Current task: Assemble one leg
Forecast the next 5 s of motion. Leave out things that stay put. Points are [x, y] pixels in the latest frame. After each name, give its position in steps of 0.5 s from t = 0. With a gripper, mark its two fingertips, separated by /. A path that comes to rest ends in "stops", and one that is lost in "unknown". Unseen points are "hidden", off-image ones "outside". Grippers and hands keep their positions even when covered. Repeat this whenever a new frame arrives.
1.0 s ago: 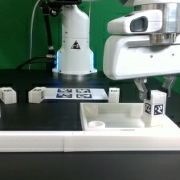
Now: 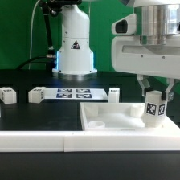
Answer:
gripper: [152, 97]/[164, 99] [153, 96]/[162, 99] [143, 95]/[171, 100] [137, 100]/[172, 101] [137, 101]/[171, 101] [146, 101]/[161, 101] [146, 101]/[161, 101] [148, 101]/[163, 103] [151, 100]/[159, 103] [154, 100]/[159, 104] [146, 99]/[165, 106]

